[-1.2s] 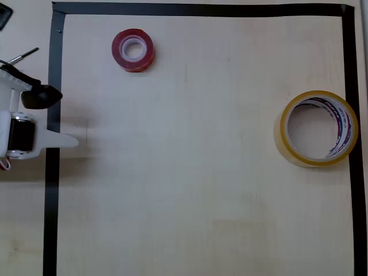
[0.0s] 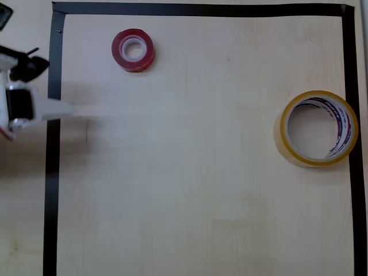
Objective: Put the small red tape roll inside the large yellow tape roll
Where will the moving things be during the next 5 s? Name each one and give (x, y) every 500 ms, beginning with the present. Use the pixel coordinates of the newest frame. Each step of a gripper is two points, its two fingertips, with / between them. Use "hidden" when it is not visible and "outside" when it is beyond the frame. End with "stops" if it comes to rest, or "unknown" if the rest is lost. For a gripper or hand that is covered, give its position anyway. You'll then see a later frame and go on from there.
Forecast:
small red tape roll: (133, 50) (133, 50) (133, 50) (134, 50) (135, 50) (150, 56) (176, 67) (203, 76) (232, 76) (258, 82) (279, 90)
gripper: (75, 109)/(75, 109) (87, 72)/(87, 72) (108, 67)/(117, 63) (117, 62)/(132, 55) (115, 59)/(130, 51) (117, 61)/(124, 58) (137, 77)/(144, 74) (193, 83)/(200, 81) (223, 82)/(229, 79) (249, 90)/(256, 88) (274, 102)/(281, 101)

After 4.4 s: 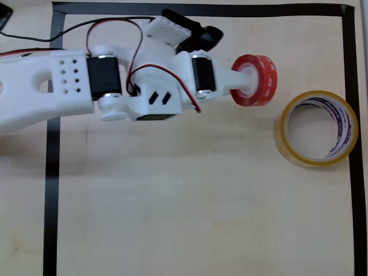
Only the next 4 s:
small red tape roll: (254, 81) (275, 89) (293, 98) (302, 108) (312, 117) (312, 121) (310, 123) stops
gripper: (245, 87)/(251, 85) (270, 102)/(278, 101) (280, 103)/(287, 102) (291, 111)/(298, 110) (308, 119)/(314, 118) (310, 134)/(324, 132) (275, 131)/(277, 131) (173, 111)/(173, 111) (100, 130)/(100, 130)

